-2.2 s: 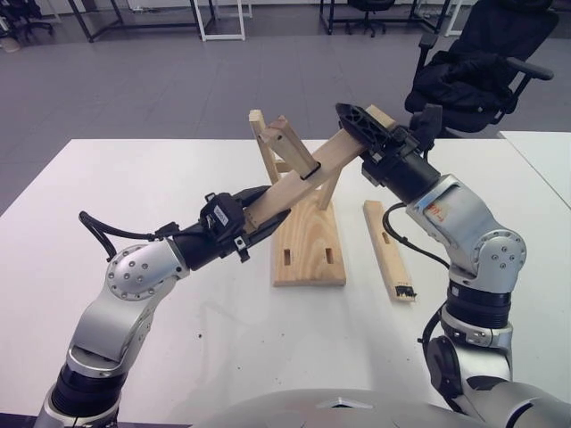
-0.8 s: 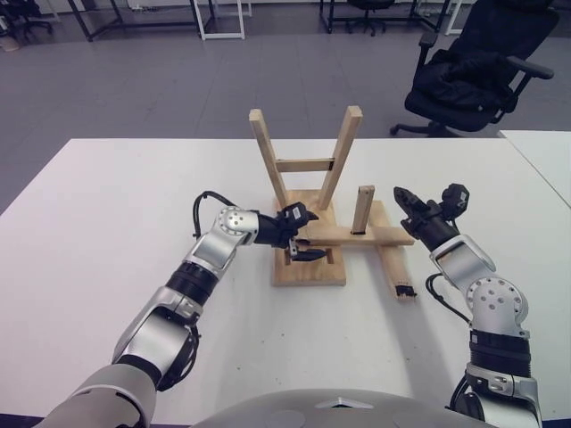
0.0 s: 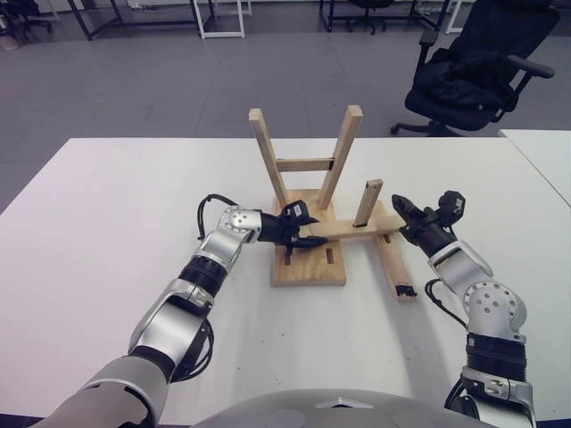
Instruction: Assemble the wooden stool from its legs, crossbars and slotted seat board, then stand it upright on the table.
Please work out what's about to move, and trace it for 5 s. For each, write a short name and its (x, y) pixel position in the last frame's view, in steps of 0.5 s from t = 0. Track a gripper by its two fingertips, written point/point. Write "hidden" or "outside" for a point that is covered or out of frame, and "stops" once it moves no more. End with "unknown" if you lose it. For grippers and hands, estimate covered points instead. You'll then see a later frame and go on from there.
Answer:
wooden seat board with two legs and crossbar: (308, 207) (308, 207) (308, 207) (308, 207) (308, 207) (308, 207) (314, 199) (317, 198) stops
wooden leg with crossbar: (352, 222) (336, 213) (342, 205) (359, 212) (376, 221) (389, 223) (368, 198) (362, 196) (368, 203) (371, 199) (371, 199)
left gripper: (319, 221)/(328, 240) (297, 218)/(309, 238) (301, 215)/(314, 236) (296, 218)/(314, 242) (270, 218)/(297, 247) (234, 223)/(268, 248) (239, 237)/(273, 255) (249, 234)/(283, 251) (255, 230)/(289, 248) (249, 226)/(284, 245) (244, 224)/(279, 242)
right gripper: (393, 195)/(395, 206) (396, 203)/(401, 219) (385, 185)/(384, 200) (386, 182)/(387, 195) (406, 190)/(407, 202) (421, 188)/(422, 200) (386, 157)/(403, 160) (372, 157)/(393, 158) (377, 168)/(397, 167) (371, 182)/(392, 180) (371, 136)/(410, 134)

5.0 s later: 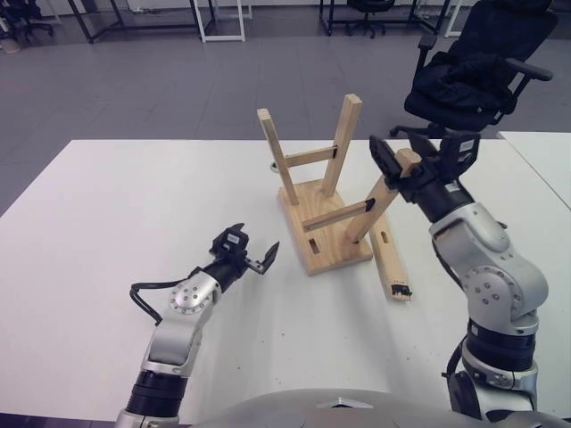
wooden leg with crossbar: (371, 199) (371, 199) (371, 199) (367, 199) (365, 200) (365, 200) (365, 200) (365, 200) (365, 200) (361, 201) (352, 205)
slotted wooden leg: (387, 250) (387, 250) (384, 250) (383, 250) (395, 249) (416, 125) (356, 43) (283, 59) (238, 86) (216, 129) (231, 197)
left gripper: (244, 224)/(279, 242) (231, 221)/(268, 236) (230, 218)/(268, 232) (232, 217)/(270, 232) (227, 211)/(265, 224) (232, 82)/(265, 87) (235, 0)/(256, 0) (220, 16)/(237, 14) (201, 41)/(218, 38) (193, 89)/(209, 84) (204, 169)/(215, 161)
right gripper: (371, 136)/(410, 134) (430, 158)/(455, 169) (389, 216)/(428, 215) (368, 244)/(412, 234) (378, 249)/(410, 239) (397, 131)/(426, 112) (340, 60)/(370, 25) (317, 57)/(355, 20) (350, 44)/(402, 12) (364, 82)/(417, 52) (352, 197)/(384, 165)

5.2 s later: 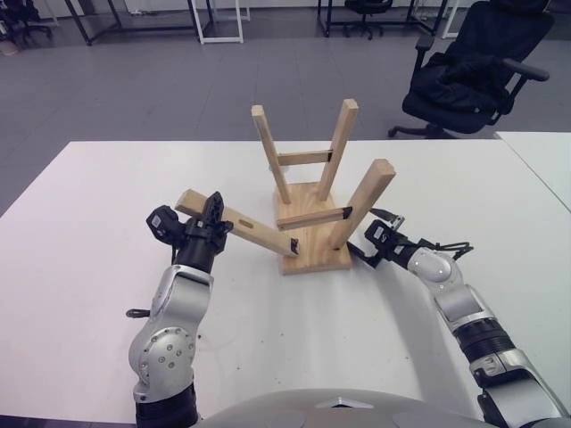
wooden seat board with two legs and crossbar: (310, 197) (302, 196) (307, 193) (311, 191) (314, 188) (317, 185) (320, 182) (319, 180) stops
wooden leg with crossbar: (349, 206) (334, 207) (339, 205) (345, 203) (348, 200) (350, 195) (351, 191) (348, 188) (345, 186) stops
slotted wooden leg: (236, 224) (234, 210) (242, 207) (250, 204) (257, 200) (262, 195) (267, 190) (268, 188) stops
left gripper: (209, 201)/(218, 192) (212, 185)/(224, 176) (220, 180)/(234, 172) (227, 176)/(243, 168) (234, 171)/(251, 164) (238, 165)/(258, 160) (243, 159)/(264, 155) (246, 158)/(266, 154) (249, 157)/(269, 153) stops
right gripper: (347, 243)/(370, 210) (339, 243)/(361, 212) (349, 188)/(377, 150) (360, 133)/(392, 89) (356, 117)/(386, 75) (332, 161)/(346, 132) (308, 204)/(307, 189) (306, 197)/(306, 182) (305, 190)/(305, 175) (303, 183)/(304, 169) (300, 188)/(301, 174)

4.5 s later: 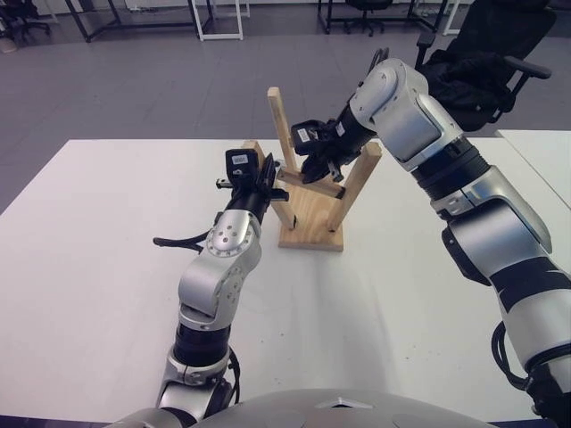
slotted wooden leg: (270, 185) (269, 185) (271, 184) (271, 182) (272, 179) (274, 179) (277, 180) (280, 182) (277, 181) (278, 181) (282, 181)
left gripper: (252, 156)/(271, 152) (251, 155)/(270, 152) (253, 156)/(273, 154) (254, 159)/(275, 157) (239, 166)/(293, 161) (242, 144)/(298, 142) (251, 114)/(299, 117) (260, 84)/(300, 92) (228, 57)/(276, 48) (180, 143)/(239, 137) (203, 148)/(263, 145)
right gripper: (303, 183)/(304, 169) (300, 188)/(301, 174) (295, 197)/(293, 178) (289, 205)/(284, 177) (293, 111)/(293, 78) (317, 98)/(327, 73) (347, 105)/(368, 90) (376, 111)/(409, 108) (391, 125)/(424, 125) (394, 153)/(427, 148) (387, 157)/(422, 149)

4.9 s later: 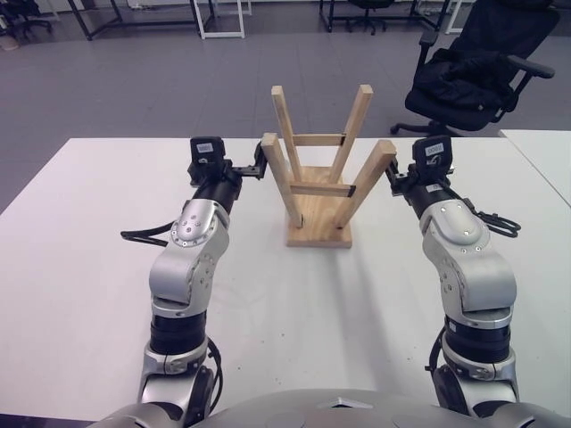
wooden seat board with two legs and crossbar: (320, 176) (318, 176) (317, 176) (318, 177) (317, 177) (317, 200) (321, 217) (320, 219) (315, 218) (314, 224) (314, 237)
wooden leg with crossbar: (352, 185) (351, 184) (350, 184) (351, 186) (351, 186) (304, 217) (279, 236) (266, 232) (248, 221) (244, 215) (247, 214)
slotted wooden leg: (283, 180) (281, 182) (280, 184) (281, 185) (280, 184) (255, 188) (247, 189) (252, 182) (249, 177) (247, 191) (250, 214)
left gripper: (203, 145)/(262, 142) (202, 157)/(265, 157) (217, 142)/(279, 146) (256, 85)/(308, 96) (146, 15)/(211, 17) (135, 155)/(197, 151) (184, 237)/(235, 246) (197, 246)/(239, 261) (190, 260)/(239, 269) (189, 270)/(238, 280) (186, 272)/(228, 293)
right gripper: (387, 157)/(423, 150) (384, 159)/(418, 145) (374, 146)/(404, 132) (354, 110)/(378, 104) (387, 83)/(413, 77) (394, 96)/(413, 79) (386, 163)/(400, 146) (366, 244)/(377, 228) (373, 253)/(385, 236) (379, 259)/(389, 240) (381, 274)/(390, 251)

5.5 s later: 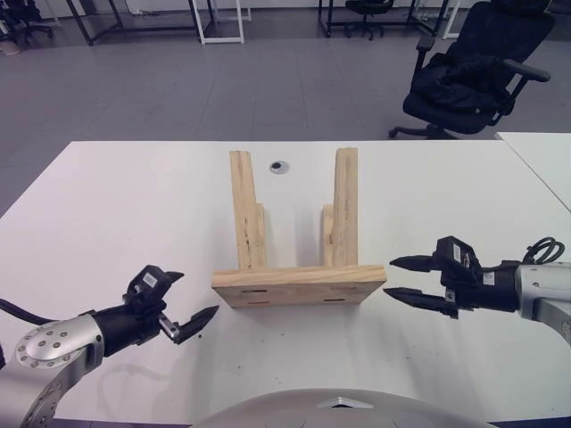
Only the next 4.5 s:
wooden seat board with two legs and crossbar: (315, 250) (307, 249) (299, 247) (299, 239) (302, 225) (300, 209) (293, 189) (287, 239) (268, 240) (245, 226)
wooden leg with crossbar: (249, 214) (243, 212) (234, 215) (230, 208) (229, 192) (226, 187) (219, 198) (221, 243) (211, 243) (196, 228)
slotted wooden leg: (252, 237) (247, 236) (238, 238) (235, 232) (235, 220) (231, 217) (219, 228) (210, 304) (197, 306) (182, 285)
left gripper: (184, 275)/(219, 306) (207, 272)/(230, 313) (225, 272)/(243, 304) (224, 270)/(240, 294) (224, 257)/(241, 280) (220, 222)/(236, 236) (214, 153)/(224, 147) (207, 203)/(214, 193) (192, 218)/(196, 205) (174, 217)/(177, 201)
right gripper: (384, 290)/(390, 263) (381, 297)/(381, 273) (368, 291)/(367, 263) (367, 282)/(368, 252) (362, 262)/(365, 237) (370, 233)/(372, 201) (398, 189)/(391, 134) (390, 212)/(388, 210) (402, 205)/(391, 224) (422, 188)/(397, 215)

